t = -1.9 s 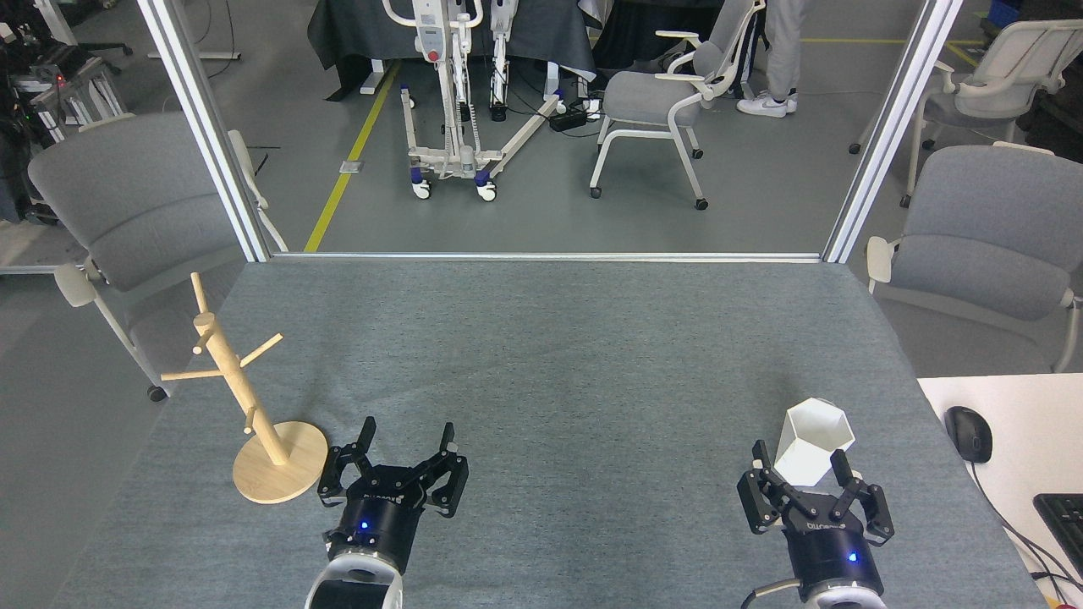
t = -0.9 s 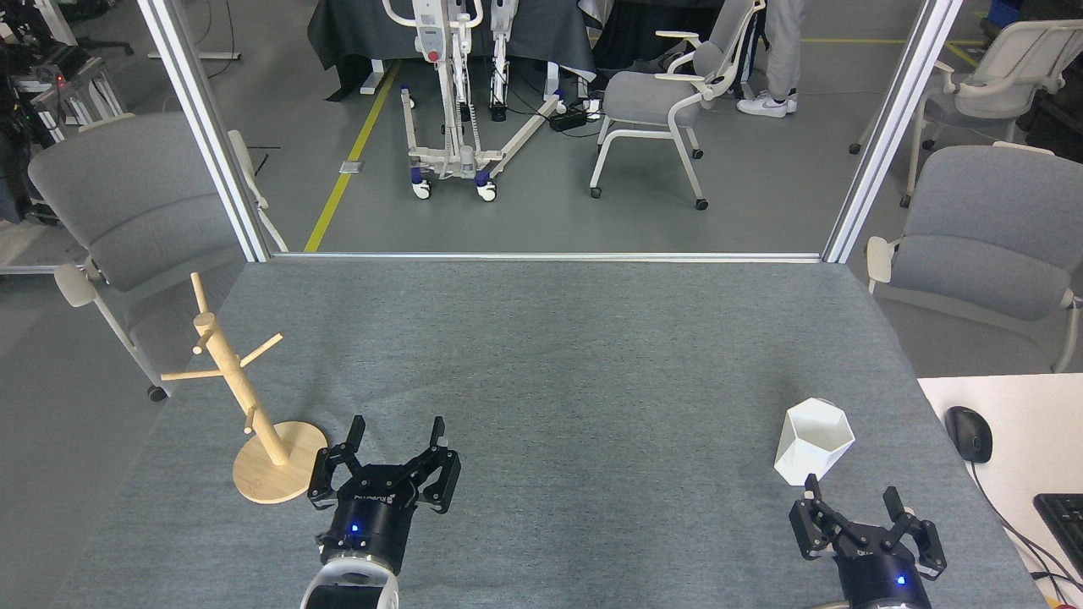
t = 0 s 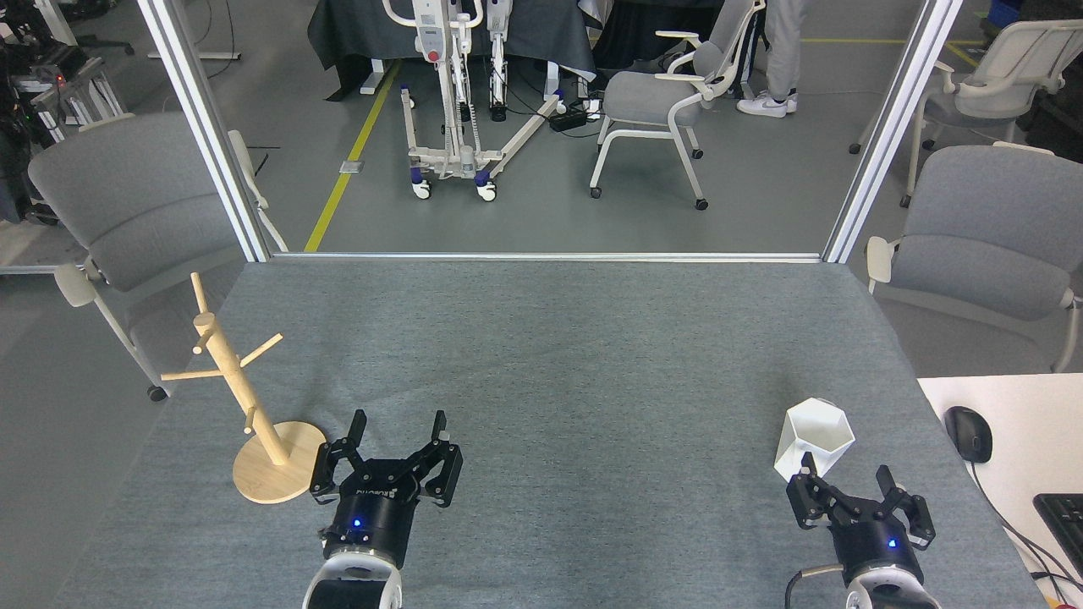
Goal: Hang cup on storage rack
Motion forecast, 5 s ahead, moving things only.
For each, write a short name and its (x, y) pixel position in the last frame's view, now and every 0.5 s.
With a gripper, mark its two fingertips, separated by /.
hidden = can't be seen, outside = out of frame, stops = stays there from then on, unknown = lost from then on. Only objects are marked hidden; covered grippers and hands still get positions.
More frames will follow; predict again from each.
white hexagonal cup: (814, 442) (814, 442) (814, 442) (814, 442) (814, 440) (808, 439) (844, 375) (786, 280) (671, 262) (649, 299) (618, 327)
robot's left gripper: (354, 408)/(428, 406) (357, 405)/(431, 403) (362, 409)/(435, 407) (364, 402)/(436, 401) (364, 402)/(436, 400) (366, 399)/(439, 399) (364, 389)/(438, 390) (438, 378)/(510, 405) (587, 370)/(642, 426) (562, 325)/(619, 375) (583, 320)/(637, 373)
robot's right gripper: (876, 470)/(807, 461) (863, 457)/(796, 448) (856, 448)/(789, 440) (850, 433)/(785, 424) (844, 424)/(781, 416) (820, 425)/(782, 422) (835, 389)/(807, 387) (834, 246)/(803, 241) (678, 251)/(645, 246) (657, 294)/(625, 290) (627, 321)/(596, 317)

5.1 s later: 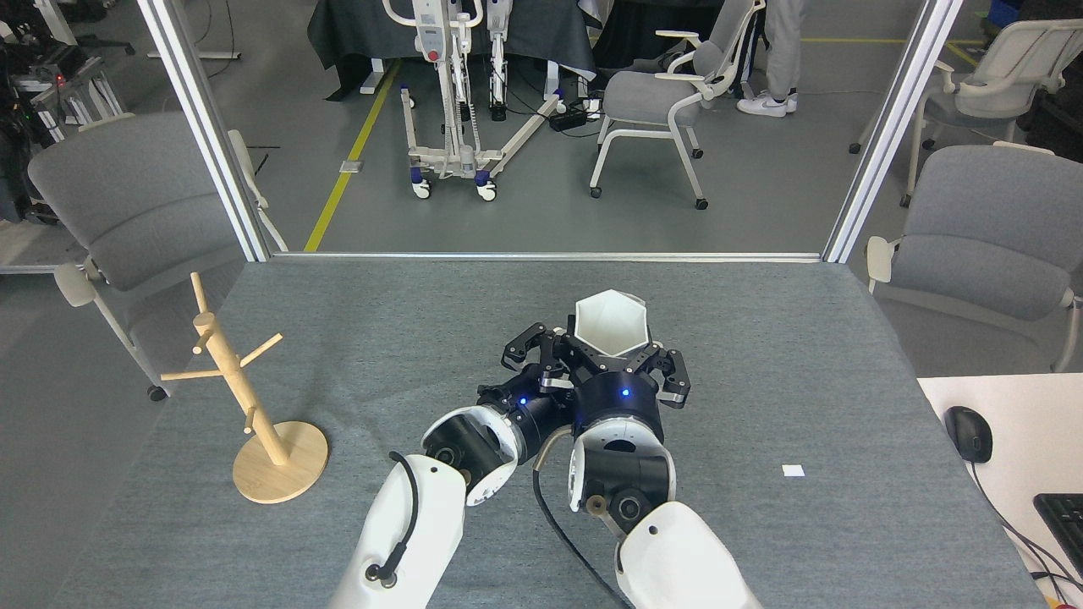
white hexagonal cup: (611, 333) (599, 350) (593, 359) (523, 436) (281, 518) (136, 443) (134, 408) (187, 406) (207, 411) (197, 427) (203, 421)
robot's left gripper: (584, 322)/(638, 373) (612, 356)/(612, 356) (609, 368)/(609, 368) (544, 434)/(544, 434) (300, 519)/(300, 519) (127, 435)/(127, 435) (125, 399)/(125, 399) (182, 403)/(182, 403) (160, 417)/(242, 428) (186, 490)/(263, 497) (328, 464)/(398, 471)
robot's right gripper: (619, 329)/(589, 326) (604, 349)/(573, 346) (625, 346)/(547, 340) (661, 282)/(581, 267) (857, 293)/(789, 288) (887, 403)/(819, 404) (897, 406)/(827, 406) (885, 408)/(816, 408) (877, 399)/(809, 397) (858, 384)/(792, 380) (834, 385)/(769, 381)

